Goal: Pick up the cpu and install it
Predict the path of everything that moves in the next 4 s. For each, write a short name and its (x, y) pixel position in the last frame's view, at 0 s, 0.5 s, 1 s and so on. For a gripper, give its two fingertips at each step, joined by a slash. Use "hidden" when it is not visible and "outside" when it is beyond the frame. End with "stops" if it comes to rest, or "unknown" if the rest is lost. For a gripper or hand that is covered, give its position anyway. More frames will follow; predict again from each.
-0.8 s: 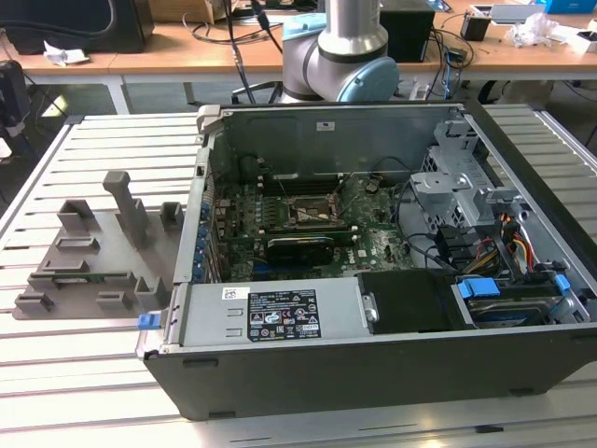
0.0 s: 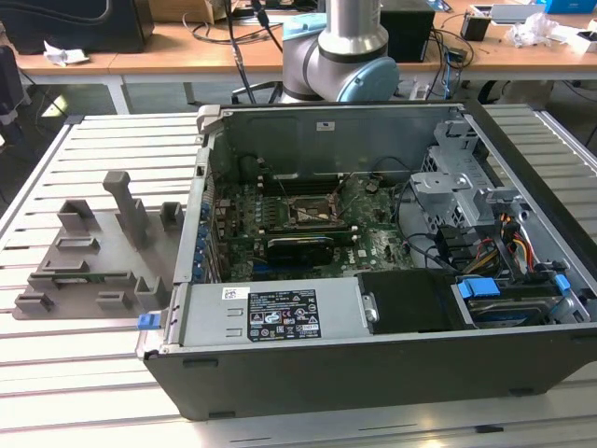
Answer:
square silver CPU: (0, 140) hidden hidden hidden (3, 124) (13, 124) (30, 123) (48, 122) (66, 121)
gripper: (19, 148)/outside (16, 143)/outside (16, 137)/outside (17, 135)/outside (27, 135)/outside (43, 135)/(5, 137) (59, 134)/(20, 136) (75, 134)/(37, 136) (93, 133)/(55, 135)

